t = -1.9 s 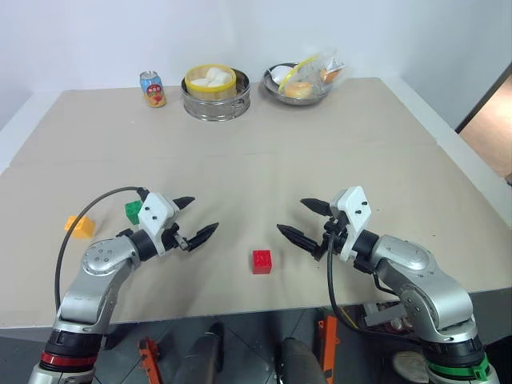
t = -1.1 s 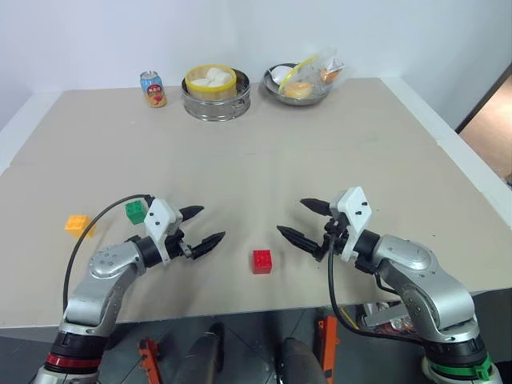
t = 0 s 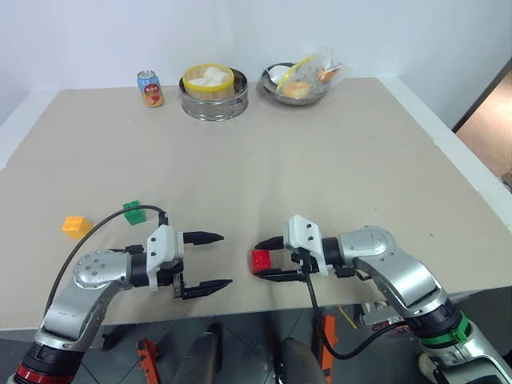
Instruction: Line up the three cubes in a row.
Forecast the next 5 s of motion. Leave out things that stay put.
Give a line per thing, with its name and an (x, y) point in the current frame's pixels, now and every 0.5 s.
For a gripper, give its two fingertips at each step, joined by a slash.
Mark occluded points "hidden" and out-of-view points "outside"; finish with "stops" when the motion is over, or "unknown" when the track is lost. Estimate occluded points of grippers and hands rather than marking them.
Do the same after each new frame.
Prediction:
red cube: (261, 261) (263, 250) (278, 231) (271, 242) (269, 236) stops
left gripper: (224, 238)/(233, 280) (224, 238)/(232, 281) (230, 236)/(238, 278) (230, 235)/(238, 278) (228, 235)/(237, 277) (228, 236)/(237, 277) (209, 219)/(226, 255) (133, 200)/(169, 214) (110, 198)/(146, 201) (120, 202)/(145, 204) (128, 203)/(147, 204)
right gripper: (254, 247)/(253, 274) (258, 238)/(255, 257) (275, 219)/(268, 234) (266, 229)/(264, 247) (263, 224)/(263, 241) (264, 215)/(263, 247) (252, 192)/(246, 230) (244, 179)/(232, 217) stops

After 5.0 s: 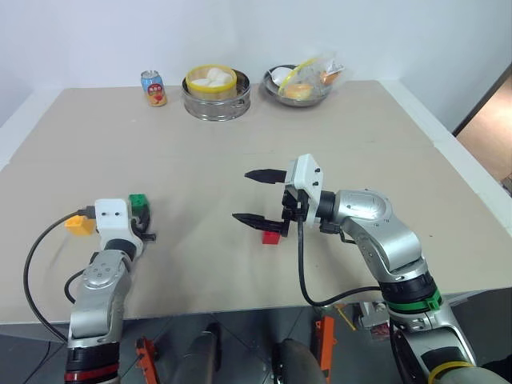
green cube: (138, 206) (211, 232) (233, 234) (232, 232) (231, 230) (228, 231) (230, 230) (230, 231) (230, 231) (227, 231) (224, 231)
yellow cube: (80, 224) (82, 221) (76, 225) (75, 224) (75, 224) (71, 226) hidden hidden (76, 225) (165, 224) (181, 227)
left gripper: (128, 203)/(147, 204) (207, 226)/(216, 239) (230, 223)/(235, 242) (229, 221)/(234, 240) (229, 217)/(232, 243) (196, 201)/(206, 230) (105, 174)/(143, 186) (76, 198)/(116, 205) (59, 219)/(94, 221) (159, 219)/(177, 229) (179, 219)/(191, 237)
right gripper: (244, 175)/(232, 214) (248, 180)/(238, 221) (250, 187)/(239, 230) (254, 197)/(245, 239) (255, 200)/(246, 241) (252, 194)/(242, 234) (247, 191)/(238, 233) (245, 192)/(237, 234) (244, 194)/(238, 235) (246, 193)/(240, 235) (252, 196)/(245, 237)

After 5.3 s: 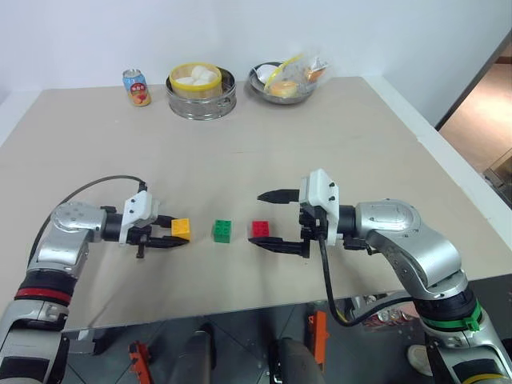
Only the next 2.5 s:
left gripper: (179, 220)/(190, 241) (178, 222)/(187, 243) (183, 222)/(191, 242) (186, 220)/(192, 245) (174, 196)/(183, 225) (155, 162)/(176, 188)
right gripper: (257, 198)/(248, 239) (258, 198)/(249, 240) (258, 199)/(250, 241) (258, 200)/(250, 242) (265, 185)/(252, 222) (275, 161)/(256, 194)

